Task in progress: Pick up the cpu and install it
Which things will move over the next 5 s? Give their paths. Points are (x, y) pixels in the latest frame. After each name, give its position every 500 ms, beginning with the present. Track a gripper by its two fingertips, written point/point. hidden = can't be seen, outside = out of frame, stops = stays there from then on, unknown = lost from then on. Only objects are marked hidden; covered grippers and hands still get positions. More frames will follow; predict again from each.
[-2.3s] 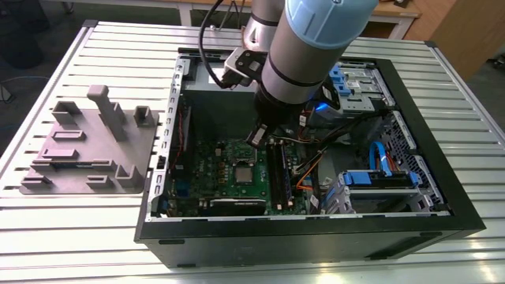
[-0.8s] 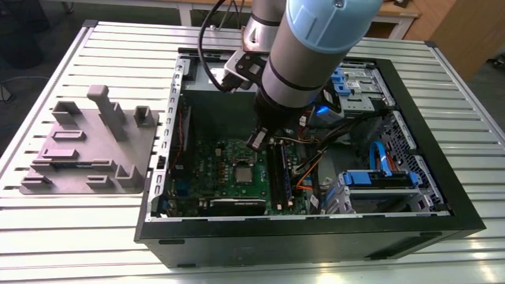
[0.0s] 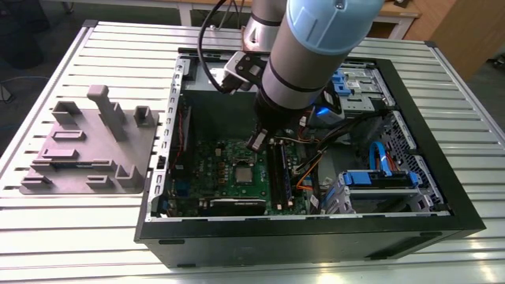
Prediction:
gripper: (263, 144)/(263, 144) (263, 145)/(263, 145) (263, 145)/(263, 145) (263, 146)/(263, 146) (263, 147)/(263, 147) (263, 147)/(263, 147) (263, 147)/(263, 148) (263, 148)/(263, 148) (263, 149)/(263, 149) (257, 150)/(257, 150) (254, 152)/(254, 152)

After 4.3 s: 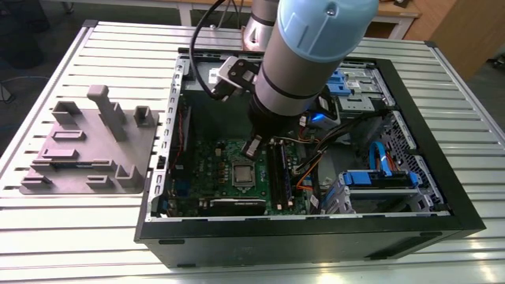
gripper: (260, 149)/(260, 149) (254, 151)/(254, 151) (253, 154)/(253, 154) (253, 154)/(253, 154) (253, 154)/(253, 154) (253, 154)/(253, 154) (258, 154)/(258, 154) (267, 151)/(267, 151) (270, 147)/(270, 147) (273, 143)/(273, 143) (272, 138)/(272, 138)

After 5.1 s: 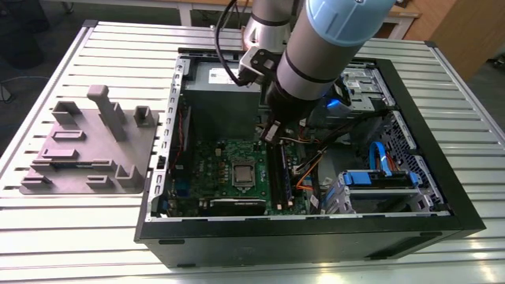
gripper: (272, 138)/(272, 138) (269, 137)/(269, 137) (266, 138)/(266, 138) (266, 140)/(266, 140) (265, 143)/(265, 143) (265, 144)/(265, 144) (265, 144)/(265, 144) (265, 144)/(265, 144) (265, 144)/(265, 144) stops

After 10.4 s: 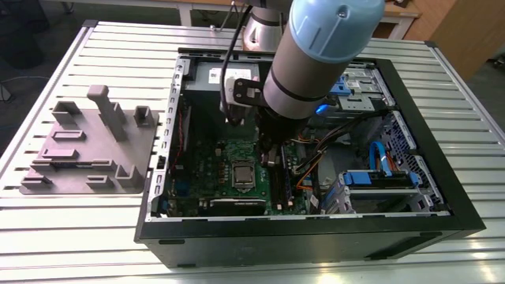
gripper: (262, 157)/(262, 157) (263, 158)/(263, 158) (262, 162)/(262, 162) (262, 165)/(262, 165) (262, 167)/(262, 167) (262, 169)/(262, 169) (262, 172)/(262, 172) (262, 175)/(262, 175) (262, 177)/(262, 177) (262, 180)/(262, 180) (262, 182)/(262, 183)

